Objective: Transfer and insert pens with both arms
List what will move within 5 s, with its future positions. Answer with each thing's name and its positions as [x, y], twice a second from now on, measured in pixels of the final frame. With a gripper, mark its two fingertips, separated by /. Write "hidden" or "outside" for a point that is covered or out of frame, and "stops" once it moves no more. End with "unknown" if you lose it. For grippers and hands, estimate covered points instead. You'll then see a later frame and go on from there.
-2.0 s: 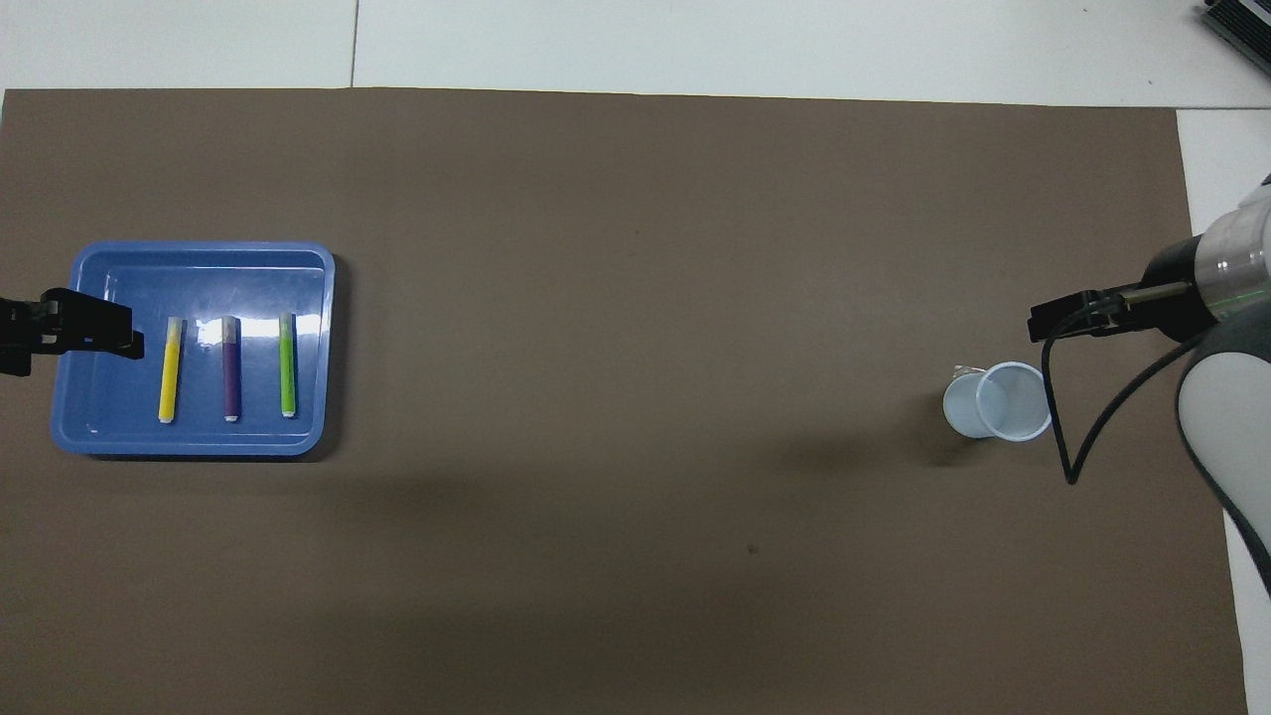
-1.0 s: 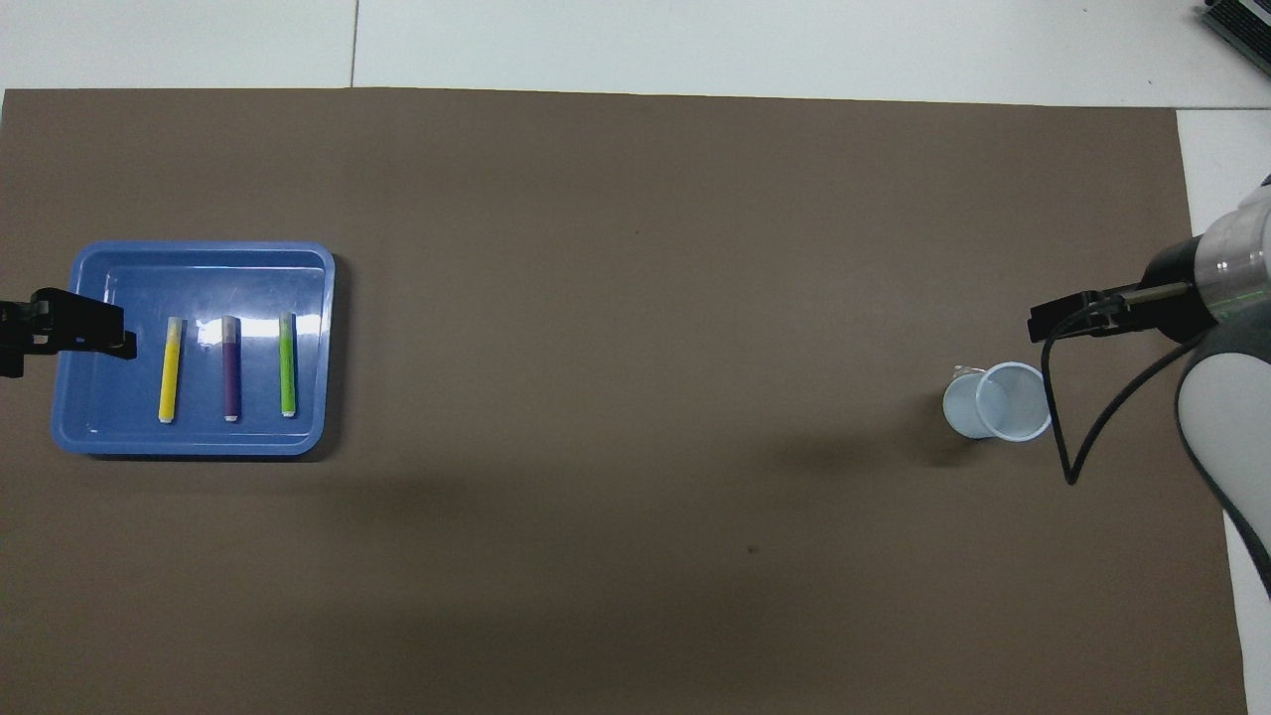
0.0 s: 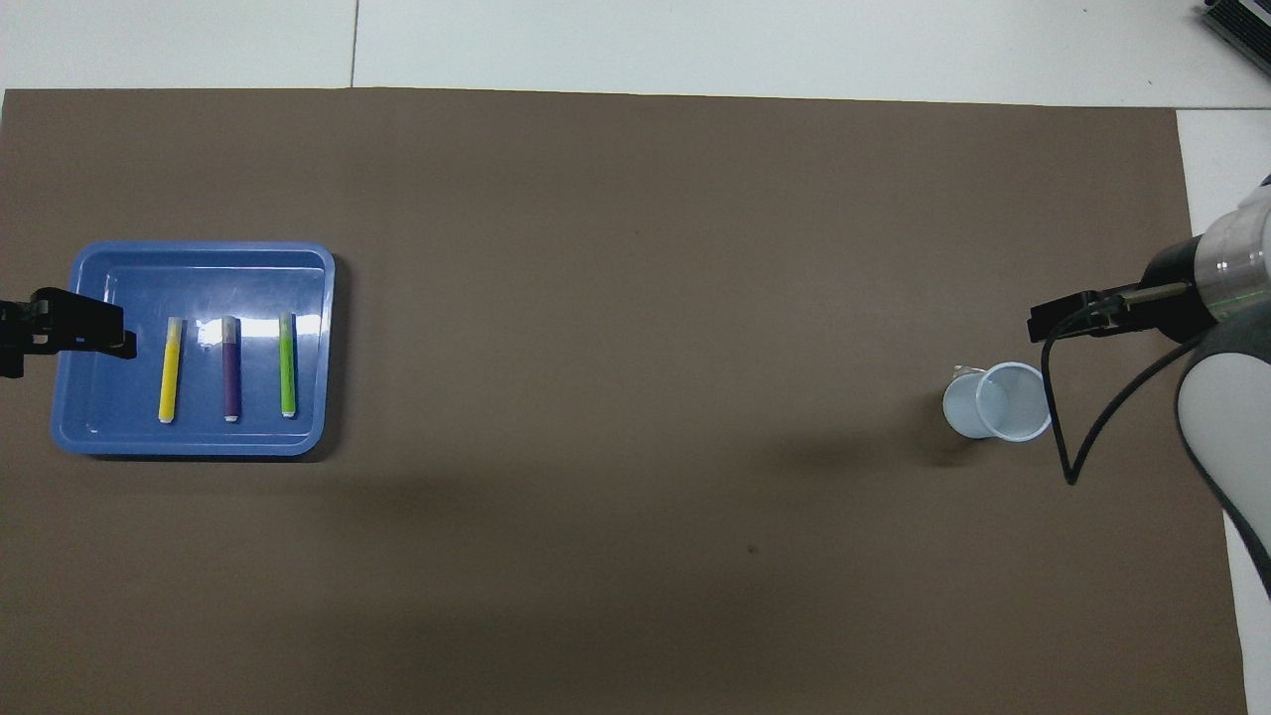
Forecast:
robot's left gripper: [122, 345]/[15, 363] [132, 343]/[27, 362] [171, 369]/[75, 387] [204, 373]/[115, 390] [235, 353]/[153, 370] [260, 342]/[184, 358] [285, 333]/[214, 348] [296, 330]/[234, 343] [304, 331]/[251, 342] [285, 336]/[273, 339] [289, 336]/[277, 339]
robot's right gripper: [1134, 319]/[1038, 330] [1152, 320]/[1053, 330] [1156, 322]/[1056, 332] [1151, 323]/[1051, 334] [1133, 323]/[1037, 329] [1071, 316]/[983, 304] [970, 318]/[887, 298] [918, 319]/[840, 295] [857, 335]/[780, 302] [821, 338]/[745, 303] [779, 353]/[705, 313]

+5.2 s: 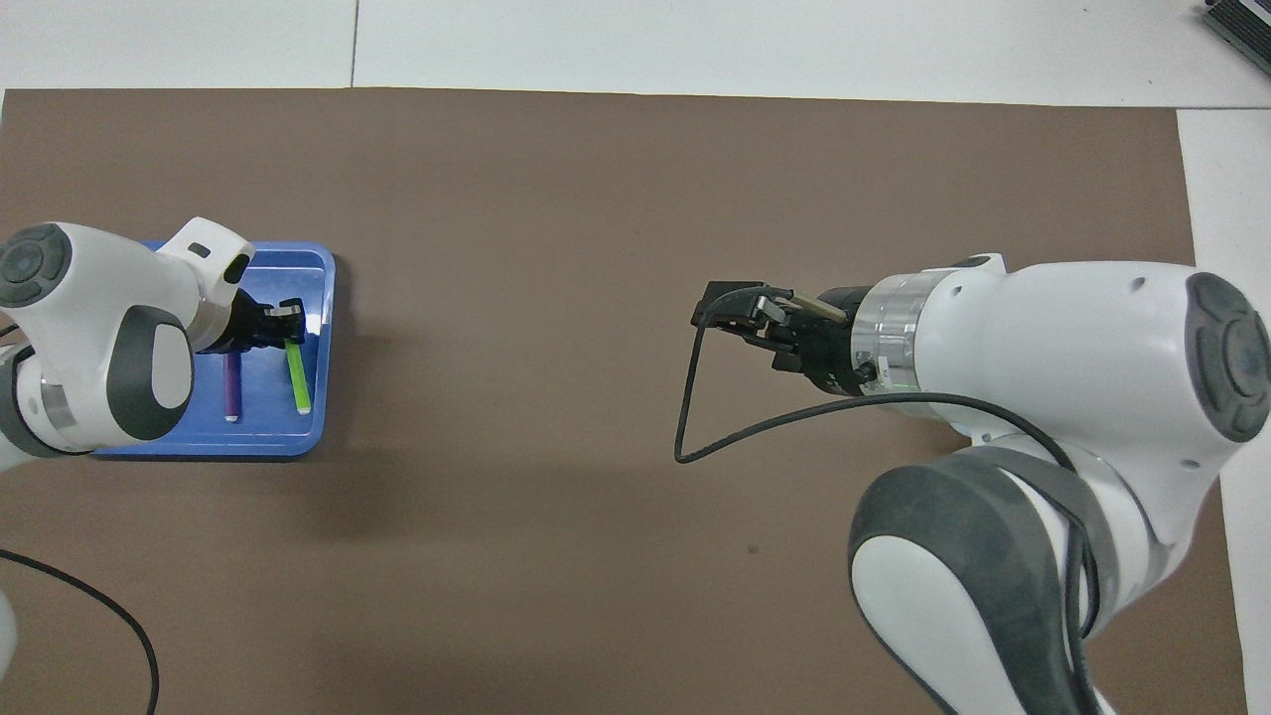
green pen: [294, 363] [283, 344] [308, 338] [352, 352] [406, 373] [416, 408] [421, 419] [421, 418] [421, 413] [424, 410] [464, 405]
robot's left gripper: [295, 336]/[283, 339] [281, 315]/[269, 321] [309, 306]/[299, 317] [376, 326]/[370, 340] [410, 366]/[405, 381] [410, 392]/[406, 407] [431, 401]/[426, 416] stops
robot's right gripper: [775, 355]/[701, 314] [716, 363]/[641, 329] [629, 369]/[561, 323] [596, 374]/[531, 322] [545, 402]/[482, 345] [507, 427]/[441, 370] [474, 456]/[404, 402] [470, 446]/[413, 401] [462, 431]/[432, 408] [462, 421]/[447, 409] [463, 420]/[449, 410]

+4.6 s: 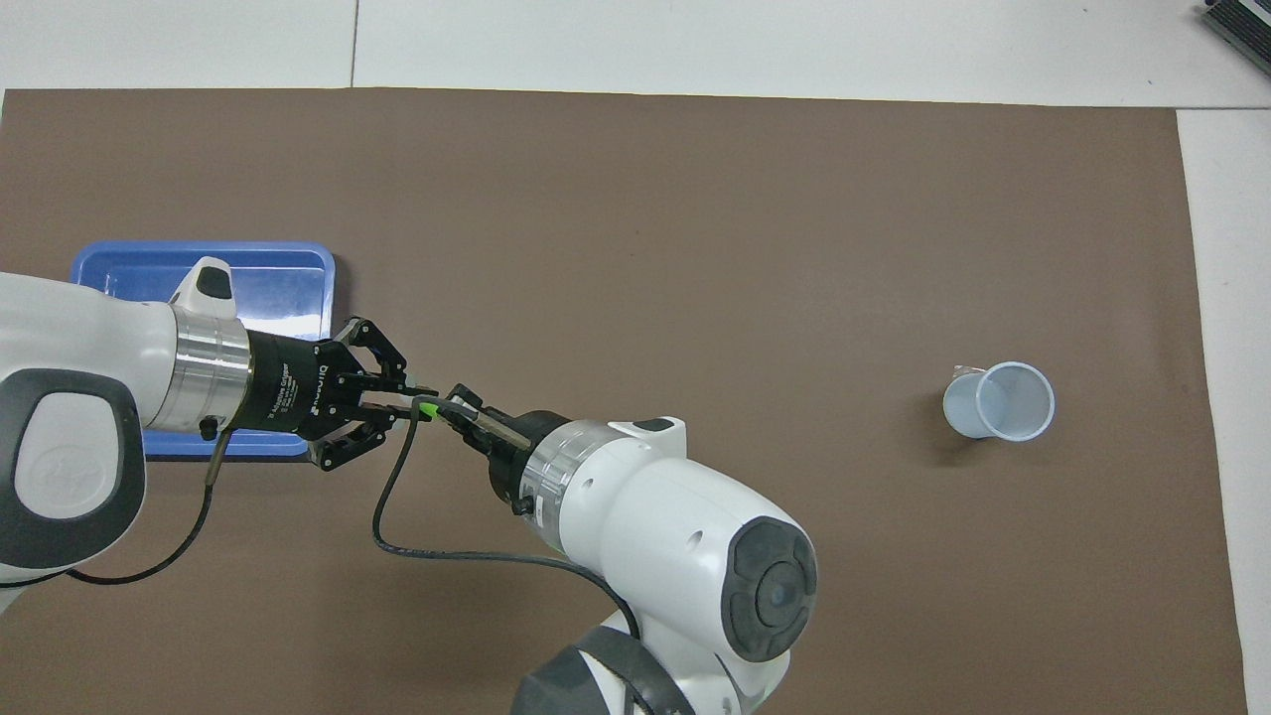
green pen: [425, 409] [477, 403] [534, 397] [719, 397] [906, 391] [1022, 382] [1027, 398] [1016, 412] [1008, 422] stops
robot's left gripper: [427, 393]/[423, 409] [435, 393]/[429, 416] [448, 369]/[425, 442] [432, 395]/[396, 445] [329, 415]/[277, 432] [224, 418]/[165, 415] [183, 391]/[124, 391] [202, 366]/[146, 368] [223, 356]/[171, 357] [239, 350]/[188, 352] [243, 349]/[201, 351]
robot's right gripper: [461, 420]/[447, 409] [467, 419]/[453, 408] [537, 399]/[522, 390] [727, 393]/[710, 390] [944, 378]/[927, 382] [1049, 371]/[1034, 379] [1049, 388]/[1035, 395] [1031, 407]/[1017, 414] [1041, 411]/[1012, 425] [1029, 396]/[993, 412] [924, 385]/[879, 389]

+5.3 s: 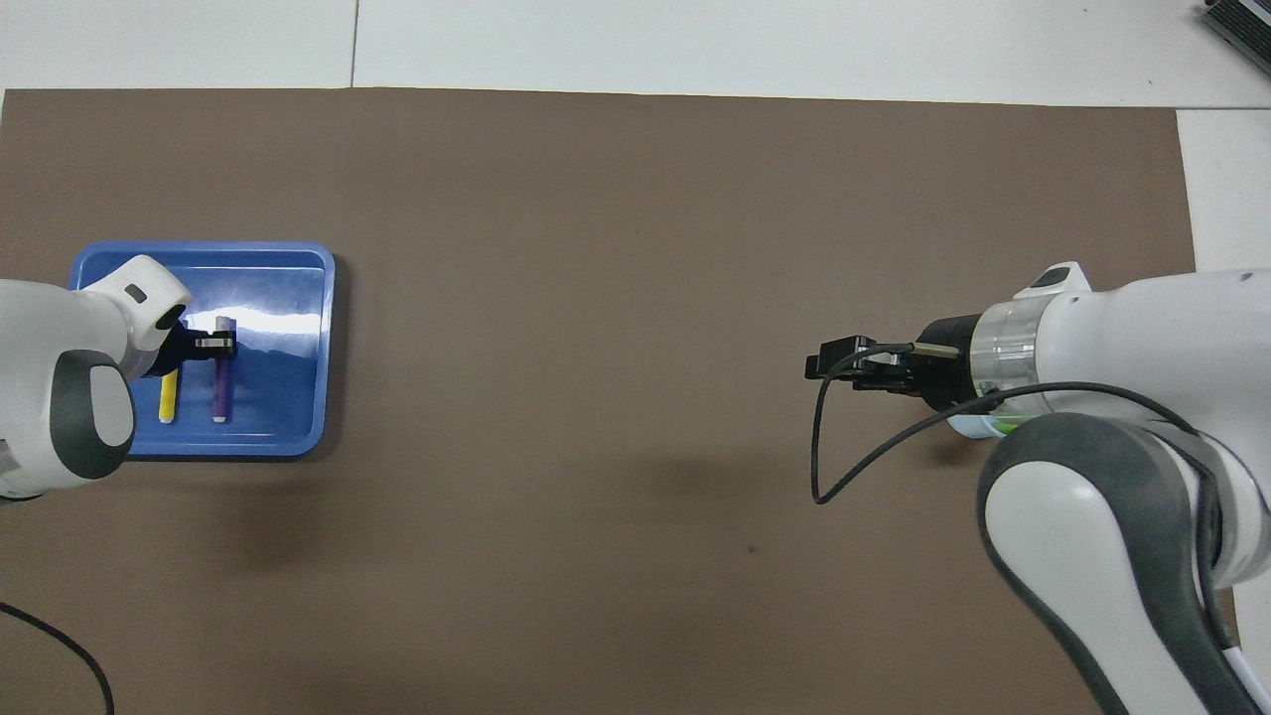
purple pen: [222, 369] [225, 369] [239, 363] [268, 363] [333, 360] [365, 361] [385, 389] [401, 403] stops
robot's left gripper: [228, 347]/[213, 347] [229, 348]/[217, 349] [244, 341]/[232, 344] [286, 338]/[275, 345] [331, 341]/[322, 352] [392, 362]/[386, 375] [389, 381]/[386, 397] [407, 390]/[405, 406] stops
robot's right gripper: [858, 380]/[814, 370] [757, 372]/[709, 343] [685, 387]/[623, 340] [647, 392]/[587, 344] [640, 393]/[582, 343] [581, 411]/[519, 368] [528, 405]/[466, 358] [496, 413]/[432, 369] [485, 409]/[427, 369] [479, 408]/[428, 373] [460, 407]/[430, 387]

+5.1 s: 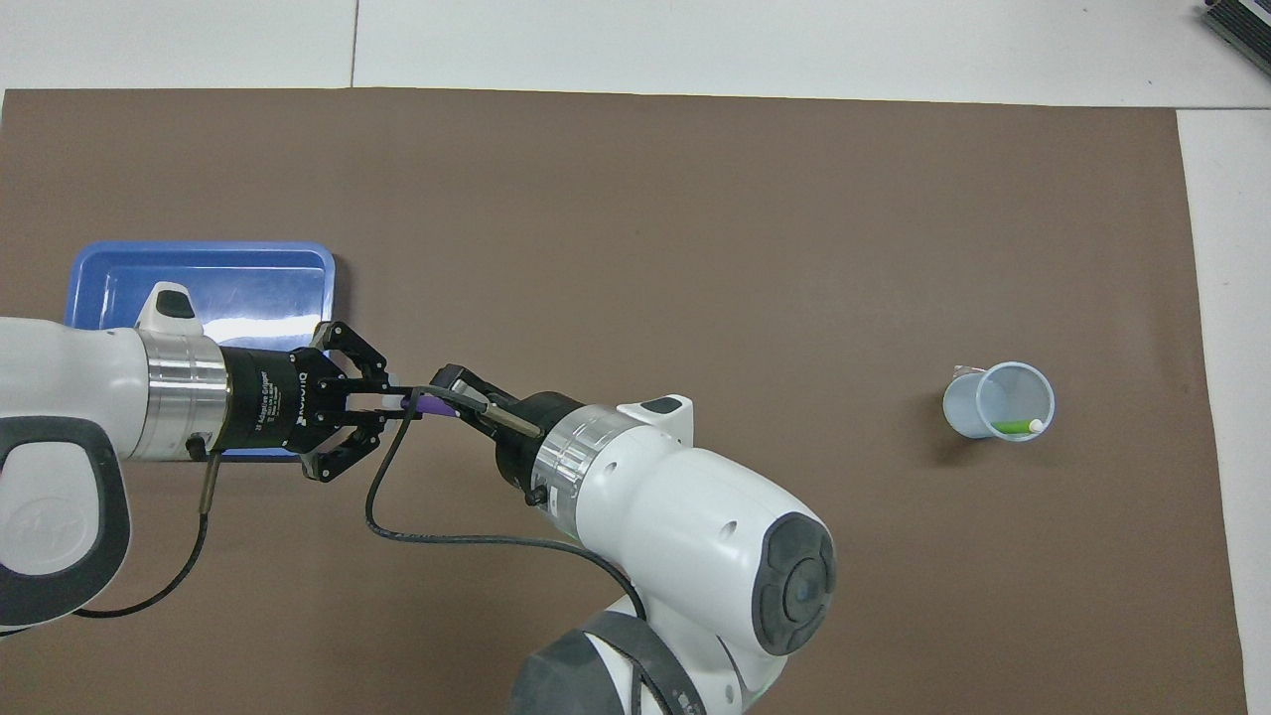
purple pen: [407, 403] [407, 401] [407, 401] [409, 400] [438, 394] [513, 389] [631, 391] [833, 386] [995, 377] [1018, 400] [1005, 407]
robot's left gripper: [413, 391]/[412, 407] [413, 390]/[412, 406] [413, 389]/[412, 405] [416, 386]/[415, 403] [422, 374]/[419, 415] [422, 359]/[415, 436] [398, 400]/[363, 452] [268, 423]/[212, 443] [176, 432]/[113, 436] [167, 401]/[108, 404] [163, 373]/[106, 376]
robot's right gripper: [452, 415]/[422, 395] [444, 414]/[426, 403] [445, 412]/[430, 402] [450, 409]/[435, 400] [474, 397]/[460, 387] [528, 392]/[513, 384] [628, 394]/[611, 392] [851, 369]/[835, 374] [1013, 362]/[999, 372] [1040, 398]/[1026, 408] [1022, 404]/[1009, 413]

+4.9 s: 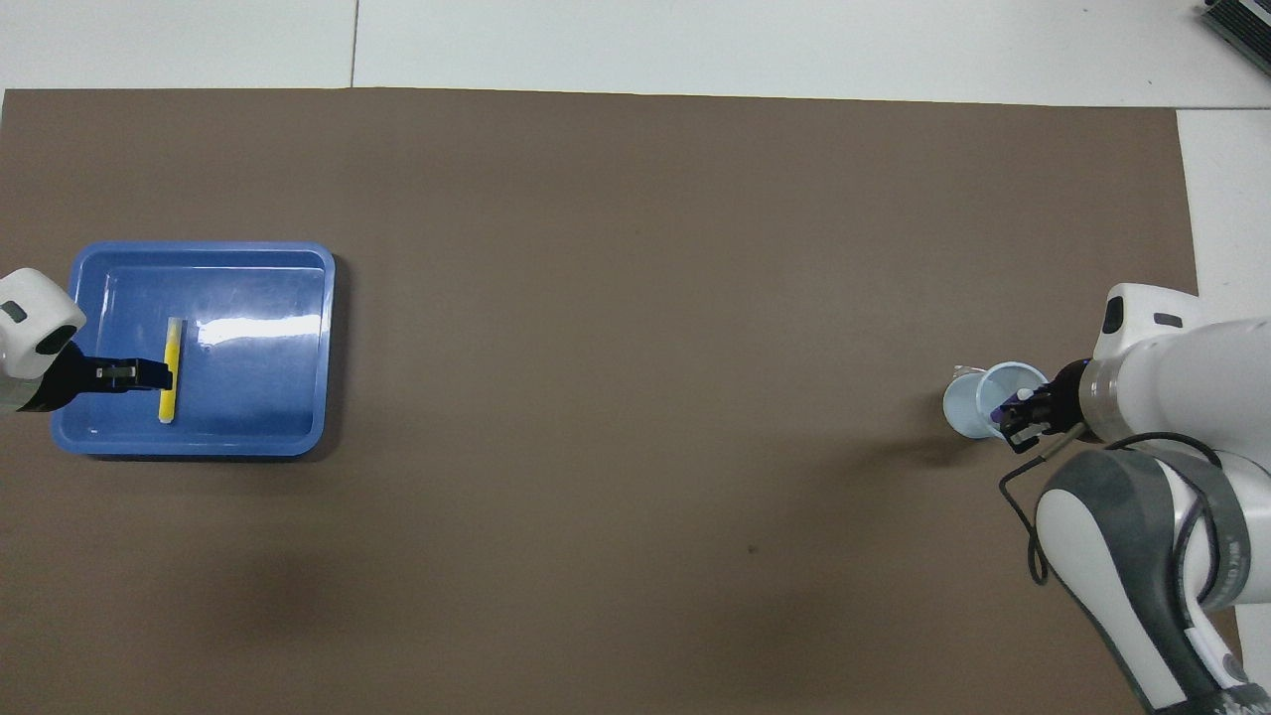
yellow pen: [171, 369] [171, 369] [171, 369] [171, 369] [171, 369] [172, 372] [182, 369] [216, 369] [272, 355] [331, 353] [350, 360]
robot's left gripper: [161, 380]/[104, 382] [187, 362]/[134, 363] [184, 354]/[132, 353] [188, 348]/[137, 347] [174, 345]/[160, 345] [174, 347]/[161, 347] [184, 346]/[170, 347] [217, 343]/[205, 349] [264, 335]/[254, 346] [333, 331]/[327, 346] [356, 361]/[352, 377]
robot's right gripper: [1023, 402]/[1010, 411] [1030, 401]/[998, 423] [1040, 395]/[992, 428] [1004, 384]/[954, 414] [901, 382]/[838, 397] [842, 381]/[765, 375] [790, 382]/[719, 353] [704, 391]/[645, 341] [619, 394]/[576, 329] [548, 399]/[505, 342] [485, 409]/[433, 354]

